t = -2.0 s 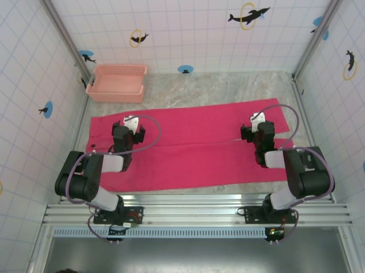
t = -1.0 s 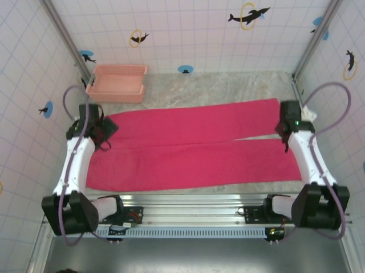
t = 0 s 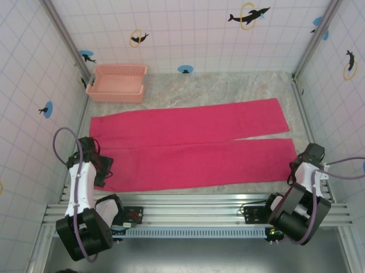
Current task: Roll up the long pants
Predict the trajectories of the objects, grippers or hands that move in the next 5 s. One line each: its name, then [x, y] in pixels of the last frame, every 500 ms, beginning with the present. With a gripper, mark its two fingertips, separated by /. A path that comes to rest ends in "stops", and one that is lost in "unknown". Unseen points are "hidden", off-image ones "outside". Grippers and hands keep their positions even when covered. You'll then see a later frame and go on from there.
pink long pants: [193, 146] [193, 146] [193, 145] [193, 145] [193, 144] [193, 144] [193, 144] [193, 144] [192, 138] [190, 130] [186, 127]
robot's left gripper: [103, 181]/[108, 166] [103, 189]/[107, 174] [102, 196]/[104, 183] [97, 190]/[97, 187] [93, 185]/[93, 185] [88, 183]/[91, 174] [95, 191]/[98, 184] [96, 185]/[96, 185] [84, 168]/[84, 168] [84, 141]/[85, 141] [87, 128]/[87, 128]
robot's right gripper: [296, 170]/[299, 184] [298, 169]/[298, 170] [299, 166]/[299, 166] [300, 168]/[301, 169] [301, 165]/[302, 165] [301, 160]/[301, 161] [301, 161]/[301, 162] [300, 162]/[301, 162] [301, 150]/[301, 151] [297, 123]/[297, 124] [291, 104]/[292, 105]

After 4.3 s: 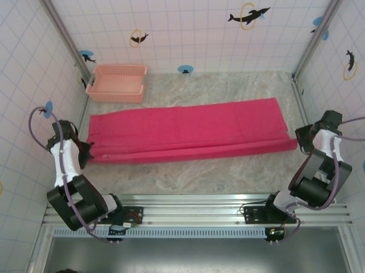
pink long pants: [192, 132] [188, 129] [184, 126] [182, 125] [181, 125] [181, 125] [181, 125] [198, 129] [211, 133] [222, 137] [214, 135]
robot's left gripper: [83, 160]/[84, 160] [87, 134]/[87, 134] [88, 126]/[88, 126] [91, 120]/[92, 119] [75, 124]/[85, 108] [81, 145]/[92, 129] [81, 147]/[92, 130] [83, 148]/[97, 133] [84, 147]/[99, 134] [86, 145]/[101, 132] [88, 144]/[103, 131]
robot's right gripper: [299, 138]/[299, 139] [295, 111]/[295, 112] [287, 100]/[287, 101] [283, 95]/[285, 98] [284, 82]/[293, 97] [274, 100]/[283, 111] [270, 111]/[271, 112] [292, 114]/[293, 114] [334, 116]/[336, 117] [308, 104]/[309, 104] [244, 97]/[245, 97]

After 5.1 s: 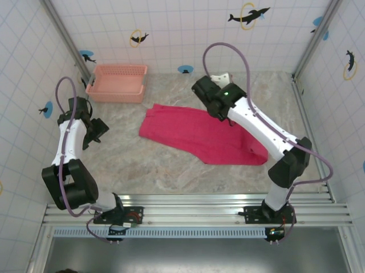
pink long pants: [213, 135] [209, 132] [206, 131] [203, 132] [202, 132] [201, 133] [200, 133] [200, 133] [200, 133] [205, 134] [204, 134]
robot's left gripper: [88, 144]/[103, 131] [89, 143]/[104, 130] [89, 142]/[104, 130] [89, 143]/[104, 130] [90, 144]/[104, 131] [90, 144]/[104, 131] [112, 137]/[128, 126] [150, 118]/[163, 110] [157, 121]/[169, 114] [170, 119]/[172, 118] [168, 116]/[169, 116]
robot's right gripper: [236, 97]/[237, 97] [211, 96]/[213, 95] [201, 95]/[202, 94] [192, 105]/[193, 105] [182, 109]/[183, 108] [158, 112]/[170, 107] [169, 115]/[182, 111] [228, 113]/[242, 115] [242, 122]/[257, 124] [244, 123]/[260, 126] [244, 126]/[259, 129]

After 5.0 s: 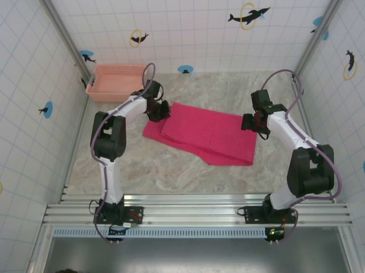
pink long pants: [204, 134] [191, 131] [180, 129] [179, 129] [176, 130] [171, 129] [165, 128] [159, 127] [157, 127] [167, 129] [179, 130]
robot's left gripper: [169, 117]/[169, 116] [150, 105]/[150, 105] [147, 118]/[147, 118] [137, 123]/[142, 120] [140, 124]/[142, 122] [141, 121]/[141, 121] [132, 113]/[132, 113] [123, 111]/[124, 111] [124, 113]/[124, 113] [124, 114]/[124, 114] [144, 117]/[144, 117]
robot's right gripper: [244, 126]/[259, 129] [244, 128]/[259, 131] [242, 129]/[256, 132] [242, 130]/[257, 132] [240, 129]/[255, 132] [237, 130]/[252, 132] [235, 131]/[250, 133] [218, 131]/[230, 135] [207, 126]/[214, 130] [205, 132]/[205, 132] [232, 132]/[233, 133]

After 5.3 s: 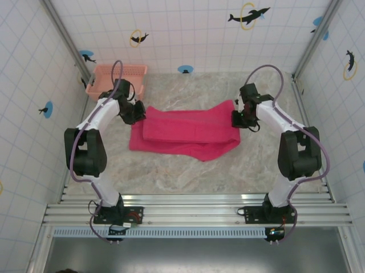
robot's left gripper: [144, 118]/[145, 118] [128, 122]/[128, 122] [132, 127]/[132, 127] [134, 126]/[134, 126] [133, 130]/[133, 130] [123, 134]/[138, 124] [133, 118]/[146, 107] [155, 130]/[155, 130] [154, 131]/[154, 131] [145, 118]/[150, 115] [146, 132]/[147, 131]
robot's right gripper: [235, 126]/[236, 126] [217, 131]/[218, 130] [223, 130]/[224, 130] [224, 129]/[225, 129] [223, 132]/[235, 130] [219, 116]/[231, 115] [214, 118]/[216, 118] [218, 127]/[218, 127] [227, 132]/[228, 132] [226, 111]/[233, 111] [222, 113]/[239, 113]

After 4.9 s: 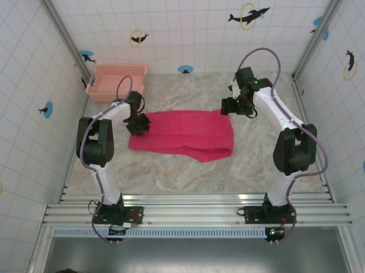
pink long pants: [183, 134] [210, 118] [213, 117] [213, 117] [201, 120] [186, 123] [182, 118] [182, 118] [183, 117] stops
robot's left gripper: [144, 135]/[148, 131] [180, 97]/[180, 97] [172, 87]/[178, 81] [196, 125]/[203, 121] [182, 140]/[190, 136] [157, 156]/[168, 147] [145, 161]/[155, 149] [154, 155]/[162, 143] [155, 155]/[163, 145] [156, 149]/[158, 145] [158, 147]/[158, 147]
robot's right gripper: [222, 113]/[238, 113] [222, 108]/[239, 108] [230, 109]/[246, 110] [232, 118]/[247, 120] [223, 139]/[237, 142] [181, 155]/[195, 156] [174, 138]/[187, 140] [189, 126]/[203, 125] [195, 126]/[210, 124] [198, 138]/[212, 133] [199, 144]/[212, 135]

